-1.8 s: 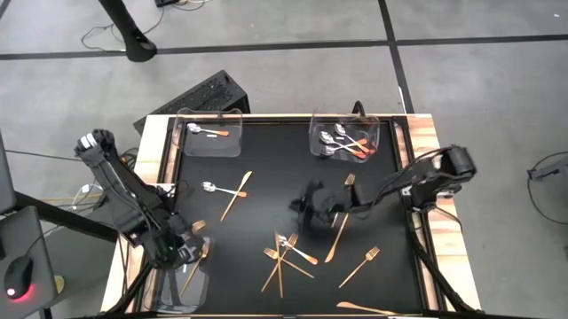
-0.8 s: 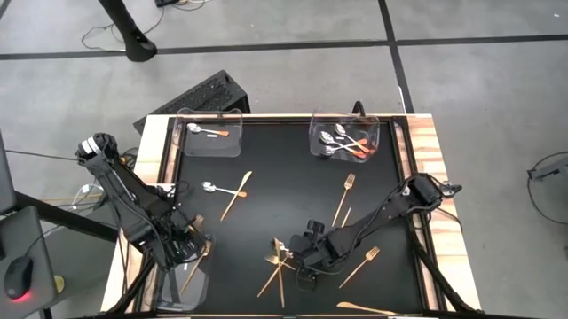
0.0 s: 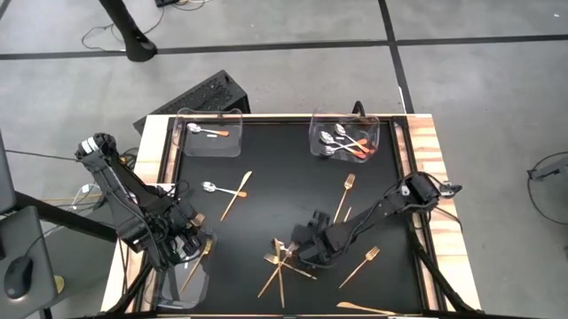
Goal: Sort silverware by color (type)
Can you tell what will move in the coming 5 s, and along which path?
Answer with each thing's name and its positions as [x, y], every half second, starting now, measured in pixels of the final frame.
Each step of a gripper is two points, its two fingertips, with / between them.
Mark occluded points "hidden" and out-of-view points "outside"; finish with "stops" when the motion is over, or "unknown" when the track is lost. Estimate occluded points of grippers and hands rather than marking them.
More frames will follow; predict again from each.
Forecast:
silver spoon with orange handle: [297, 253] [297, 256] [297, 258] [294, 254] [294, 236] [294, 231] [316, 190] [339, 152] [348, 140] stops
gold fork: [278, 268] [278, 268] [278, 268] [275, 270] [282, 248] [289, 238] stops
gold fork: [289, 266] [289, 266] [289, 266] [288, 264] [293, 250] [297, 248] stops
left gripper: [185, 235]/[189, 237] [185, 235]/[189, 237] [185, 234]/[189, 237] [185, 234]/[189, 237] [185, 234]/[189, 237] [185, 234]/[189, 237] [185, 232]/[195, 237] [197, 221]/[206, 232] [212, 198]/[216, 213] [223, 185]/[222, 200] [225, 185]/[224, 196]
right gripper: [294, 248]/[290, 253] [294, 251]/[291, 255] [292, 252]/[289, 256] [290, 248]/[287, 252] [290, 231]/[287, 235] [290, 225]/[288, 229] [313, 185]/[310, 189] [334, 147]/[332, 151] [344, 133]/[339, 141] [326, 143]/[323, 156] [313, 147]/[311, 159]

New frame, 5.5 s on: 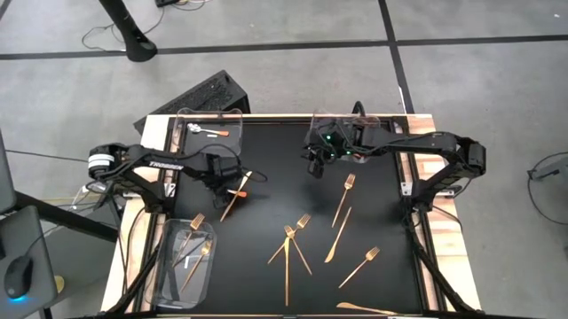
silver spoon with orange handle: [225, 190] [239, 177] [256, 166] [274, 179] [283, 183] [289, 184] [305, 175] [329, 158] [342, 147] [346, 142] [347, 140]
gold knife: [236, 195] [238, 197] [249, 206] stops
left gripper: [225, 188]/[224, 192] [236, 175]/[236, 179] [250, 162]/[249, 165] [271, 173]/[268, 176] [280, 177]/[277, 180] [285, 178]/[283, 180] [285, 171]/[283, 176] [281, 158]/[281, 169] [264, 161]/[266, 176] [259, 164]/[260, 180] [248, 175]/[249, 190]
right gripper: [304, 147]/[301, 158] [298, 166]/[298, 176] [291, 168]/[290, 178] [288, 167]/[286, 177] [288, 172]/[287, 179] [290, 177]/[289, 182] [304, 170]/[304, 175] [328, 156]/[326, 160] [343, 145]/[340, 148] [349, 141]/[343, 148] [337, 155]/[334, 166]

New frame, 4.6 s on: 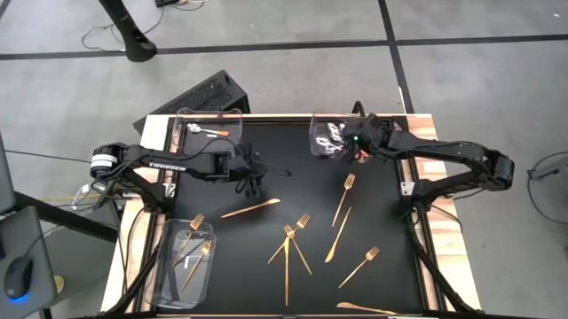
gold fork: [187, 239] [187, 239] [187, 240] [187, 241] [189, 241] [189, 241] [190, 241] [190, 241] [189, 249] [188, 258] [187, 266]
left gripper: [258, 164]/[260, 180] [246, 177]/[247, 192] [195, 207]/[198, 219] [189, 219]/[199, 224] [192, 229]/[200, 234] [193, 228]/[199, 232] [194, 228]/[200, 231] [194, 229]/[200, 231] [207, 216]/[212, 222] [224, 200]/[227, 211] [248, 186]/[249, 200]
right gripper: [350, 140]/[343, 149] [334, 159]/[331, 170] [321, 163]/[316, 174] [320, 164]/[315, 175] [320, 164]/[315, 175] [319, 163]/[314, 174] [319, 163]/[314, 174] [319, 163]/[314, 174] [325, 171]/[325, 180] [332, 181]/[339, 187] [339, 190]/[351, 194]

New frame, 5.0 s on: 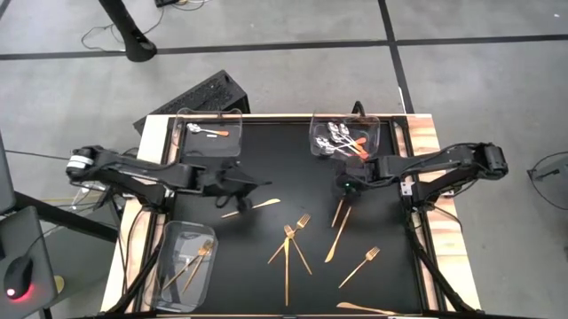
gold knife: [338, 236] [338, 236] [373, 242] [379, 242] stops
gold fork: [343, 199] [342, 199] [338, 197] [316, 180] [308, 184] [309, 184] [308, 184] [297, 182] [272, 176] [221, 174] [191, 205]
left gripper: [248, 186]/[249, 200] [264, 185]/[265, 199] [274, 182]/[274, 196] [284, 164]/[287, 178] [296, 166]/[298, 182] [297, 166]/[300, 181] [296, 168]/[298, 177] [286, 172]/[286, 175] [263, 168]/[263, 172] [216, 167]/[217, 170] [190, 193]/[195, 197]
right gripper: [339, 190]/[351, 194] [341, 194]/[345, 196] [334, 191]/[337, 190] [304, 171]/[302, 175] [297, 175]/[296, 178] [298, 174]/[297, 177] [298, 174]/[297, 178] [300, 173]/[299, 179] [310, 169]/[307, 182] [312, 161]/[308, 177] [312, 159]/[309, 174]

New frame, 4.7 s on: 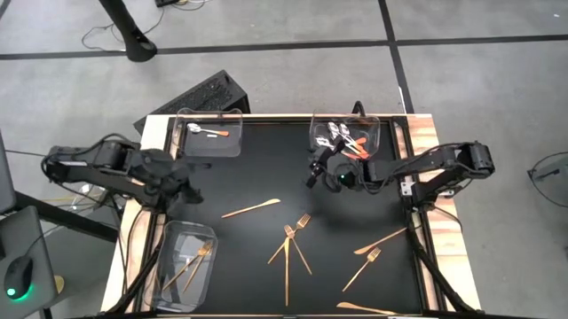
gold fork: [194, 175] [189, 226] [186, 267] stops
gold fork: [362, 269] [362, 269] [362, 269] [362, 269] [362, 269] [362, 270] [361, 272] [359, 270] [349, 254] [318, 220] [285, 196]
left gripper: [191, 167]/[192, 170] [190, 211]/[197, 214] [195, 239]/[204, 244] [224, 200]/[222, 213] [252, 188]/[253, 198] [260, 186]/[261, 196] [261, 186]/[262, 196] [260, 188]/[260, 198] [258, 191]/[259, 201] [259, 190]/[260, 200] [262, 185]/[263, 199]
right gripper: [311, 157]/[307, 172] [313, 160]/[310, 175] [319, 166]/[316, 181] [337, 186]/[336, 200] [351, 238]/[357, 247] [357, 261]/[367, 268] [360, 265]/[367, 271] [361, 267]/[363, 270] [350, 252]/[350, 256] [318, 218]/[317, 221] [285, 194]/[284, 197]

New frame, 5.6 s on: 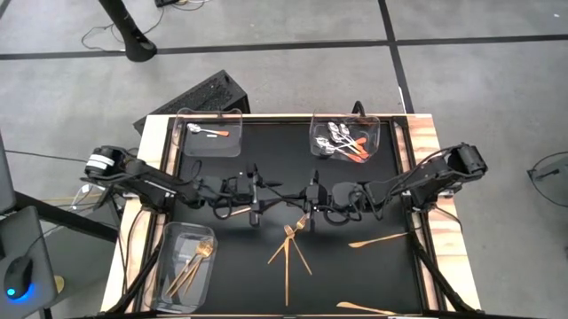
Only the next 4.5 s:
gold fork: [283, 195] [283, 195] [255, 193] [215, 216] [196, 255] [190, 277] [191, 280] stops
left gripper: [283, 183]/[282, 199] [286, 193]/[286, 197] [259, 190]/[259, 193] [216, 214]/[217, 217] [196, 243]/[203, 242] [200, 243]/[209, 242] [223, 213]/[226, 221] [233, 197]/[234, 206] [237, 186]/[240, 194] [240, 182]/[244, 189]
right gripper: [282, 193]/[282, 197] [282, 193]/[282, 198] [284, 191]/[283, 198] [286, 190]/[285, 198] [286, 198]/[285, 206] [300, 208]/[301, 218] [336, 220]/[339, 232] [319, 225]/[324, 236] [291, 229]/[299, 238] [289, 232]/[297, 237]

